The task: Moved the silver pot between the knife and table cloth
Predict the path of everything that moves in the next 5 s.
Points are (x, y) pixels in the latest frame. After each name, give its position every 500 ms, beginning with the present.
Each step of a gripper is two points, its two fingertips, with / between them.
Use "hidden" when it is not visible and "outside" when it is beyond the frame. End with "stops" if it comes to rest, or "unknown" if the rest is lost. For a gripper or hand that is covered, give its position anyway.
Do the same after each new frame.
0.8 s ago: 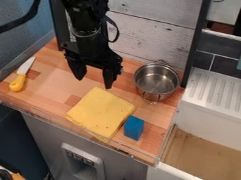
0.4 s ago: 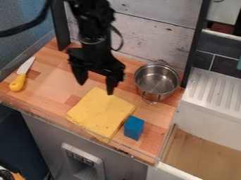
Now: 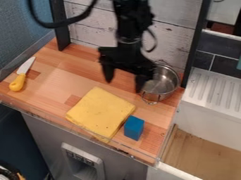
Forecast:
silver pot: (157, 82) (157, 82) (157, 82) (157, 82) (150, 82) (141, 81) (133, 74) (91, 60) (47, 67) (48, 75) (49, 82)
black robot gripper: (108, 82)/(138, 92) (125, 84)/(152, 93) (142, 86)/(166, 93) (159, 87)/(180, 94) (162, 88)/(175, 92) (159, 87)/(165, 88) (148, 73)/(153, 76) (106, 56)/(111, 57) (61, 62)/(67, 63) (63, 70)/(69, 71) (65, 79)/(70, 80)

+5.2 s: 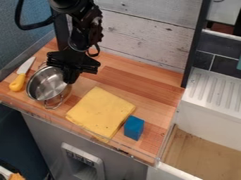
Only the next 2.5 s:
black robot gripper: (66, 83)/(71, 83) (67, 85)/(76, 86) (60, 83)/(85, 87) (59, 58)/(88, 60) (59, 50)/(88, 52) (59, 47)/(88, 49)

